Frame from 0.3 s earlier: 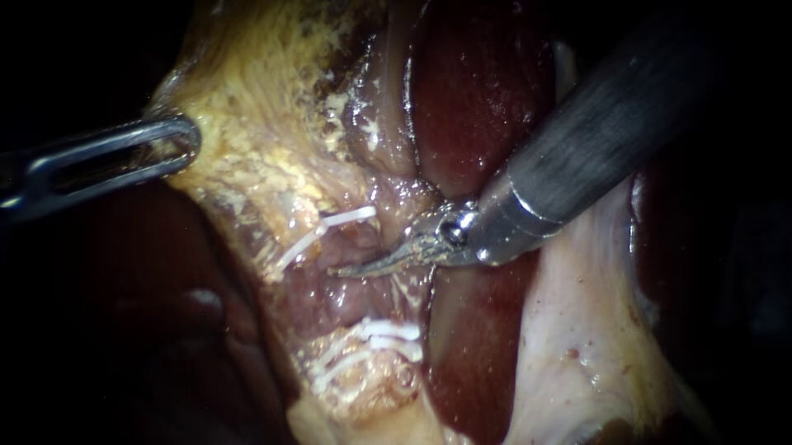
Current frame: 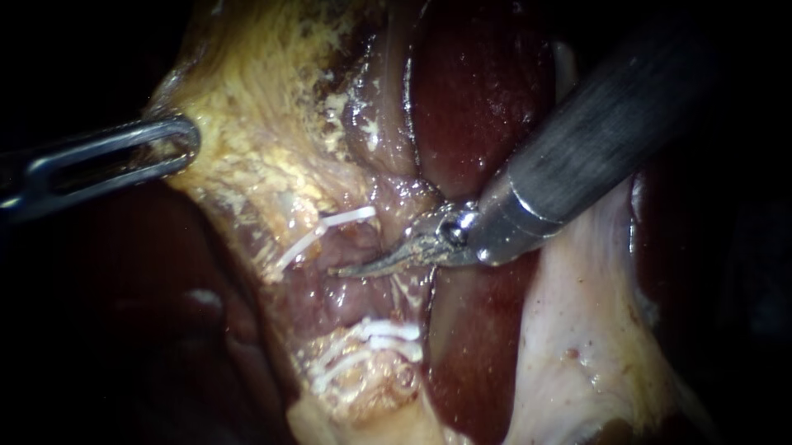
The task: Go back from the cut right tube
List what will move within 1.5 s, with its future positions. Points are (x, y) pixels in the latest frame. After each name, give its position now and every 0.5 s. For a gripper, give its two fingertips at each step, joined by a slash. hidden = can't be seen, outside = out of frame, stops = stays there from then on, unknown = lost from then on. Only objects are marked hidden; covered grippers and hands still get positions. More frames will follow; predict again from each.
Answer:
right gripper: (332, 271)/(330, 273) (338, 261)/(329, 289) (370, 272)/(380, 322) (433, 240)/(449, 307)

